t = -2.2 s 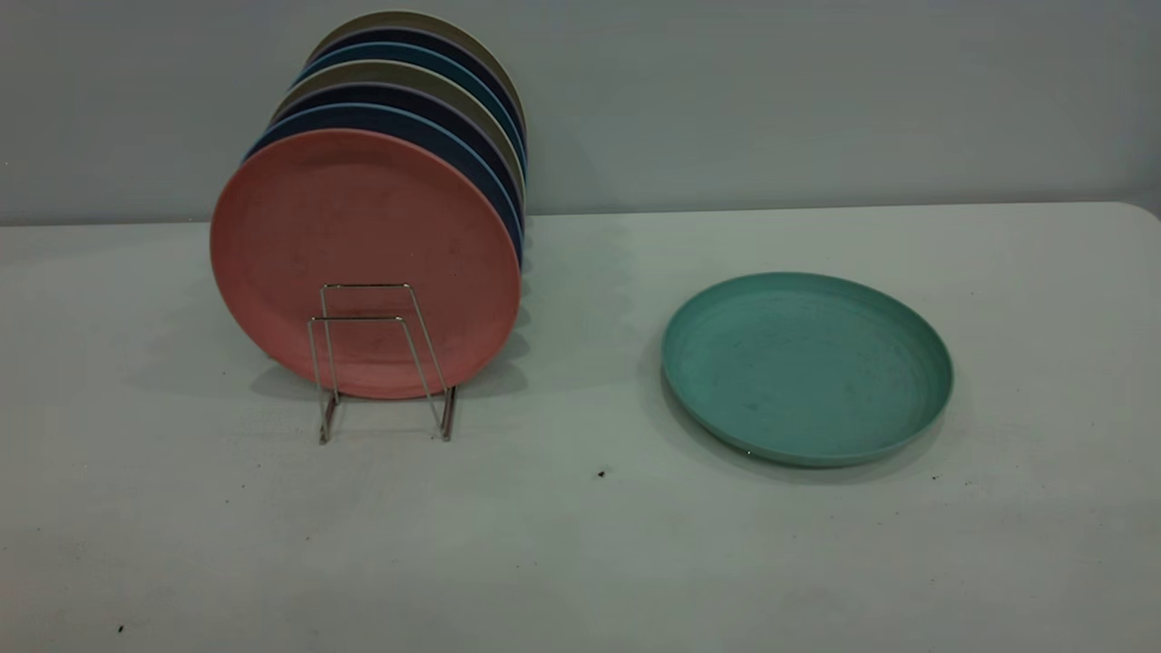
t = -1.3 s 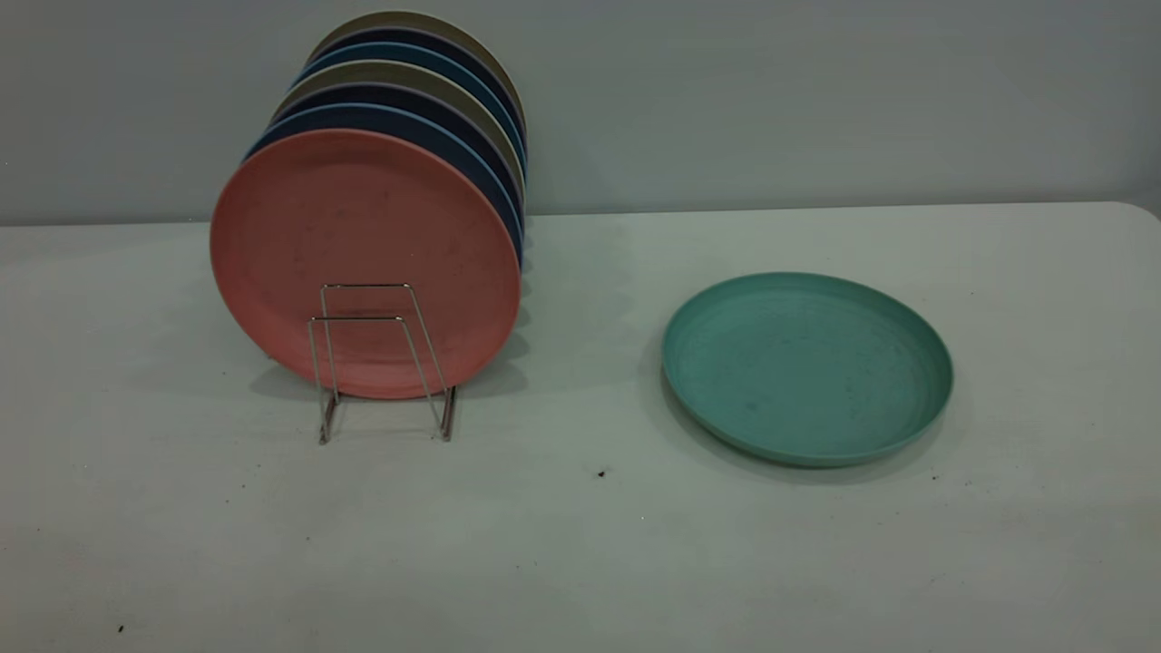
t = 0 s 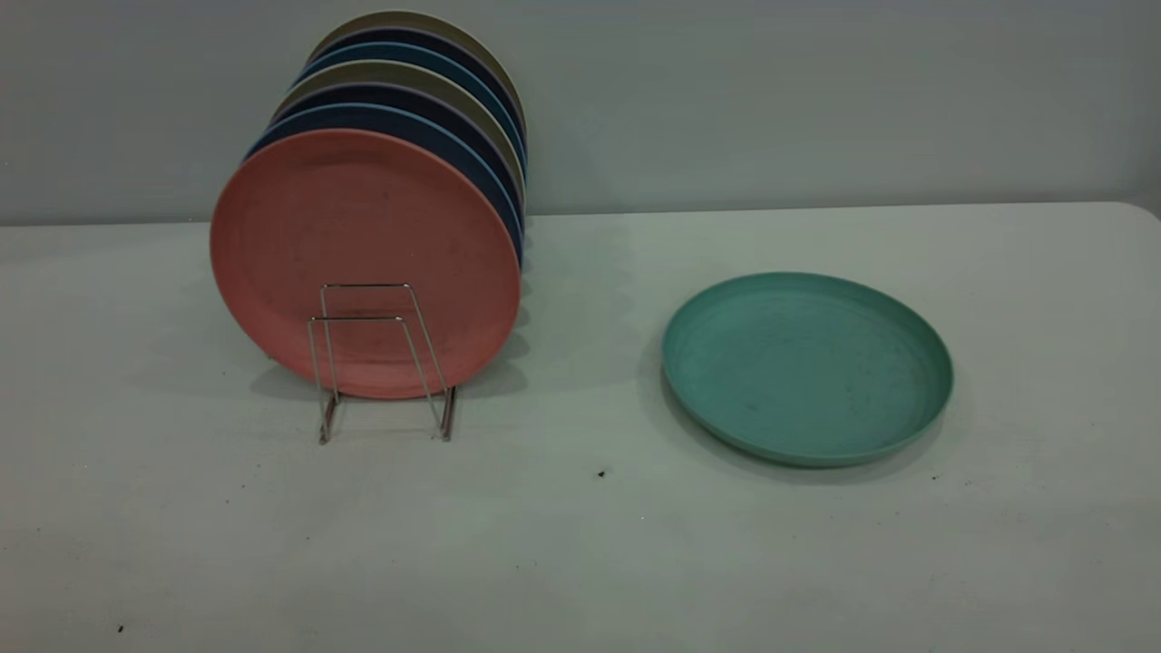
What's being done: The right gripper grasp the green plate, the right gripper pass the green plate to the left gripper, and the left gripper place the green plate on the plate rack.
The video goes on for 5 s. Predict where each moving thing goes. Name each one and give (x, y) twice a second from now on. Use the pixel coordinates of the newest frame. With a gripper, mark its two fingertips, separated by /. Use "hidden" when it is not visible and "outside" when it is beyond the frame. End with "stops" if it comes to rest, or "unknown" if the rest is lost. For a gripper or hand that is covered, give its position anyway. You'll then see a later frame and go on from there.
green plate: (807, 368) (807, 368) (807, 368) (807, 368) (807, 368) (807, 368) (806, 367) (837, 369) (839, 358) (724, 343) (601, 361)
robot's left gripper: outside outside outside outside outside outside/(5, 166) outside/(5, 166) outside/(81, 180) (305, 315)/(377, 284) (412, 354)/(473, 318) (432, 375)/(491, 340)
robot's right gripper: outside outside outside (1013, 319)/(1074, 335) (1001, 320)/(1051, 340) (930, 362)/(972, 387) (895, 359)/(929, 375) (933, 365)/(934, 366) (972, 316)/(973, 317) (816, 316)/(817, 317) (691, 317)/(692, 318)

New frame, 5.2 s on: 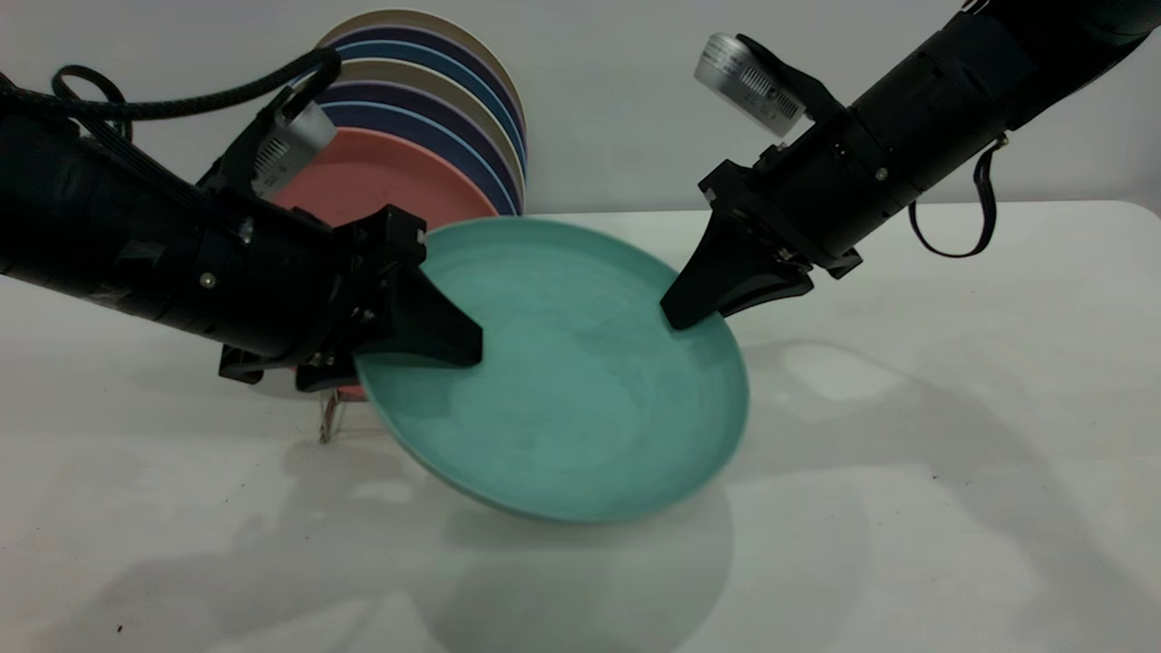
green plate: (551, 368) (509, 336) (342, 253) (258, 194) (280, 162) (301, 192) (325, 255) (346, 281) (361, 287) stops
robot's left gripper: (443, 369)/(480, 347) (425, 324)/(437, 323) (313, 185)/(313, 197) (263, 45)/(262, 60) (277, 30)/(277, 45) (294, 84)/(294, 98) (325, 181)/(325, 194) (340, 155)/(342, 207) (299, 26)/(303, 91) (194, 23)/(255, 40) outside
robot's right gripper: (674, 315)/(678, 316) (761, 258)/(813, 288) (885, 248)/(925, 274) (890, 253)/(929, 277) (891, 255)/(931, 278) (891, 255)/(931, 278) (891, 255)/(931, 278) (891, 255)/(931, 278) (892, 254)/(932, 276) (889, 212)/(935, 235) outside

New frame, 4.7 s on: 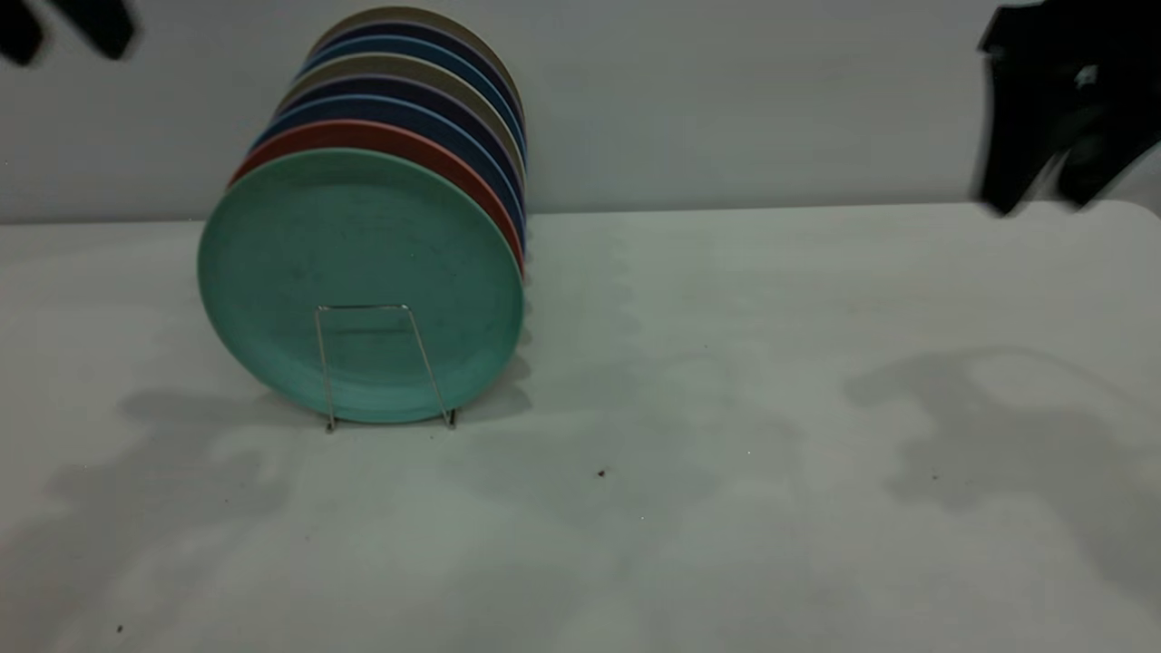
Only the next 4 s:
robot's left gripper: (53, 46)/(137, 40) outside outside outside outside outside stops
robot's right gripper: (982, 202)/(1048, 201) outside outside outside outside outside outside outside outside

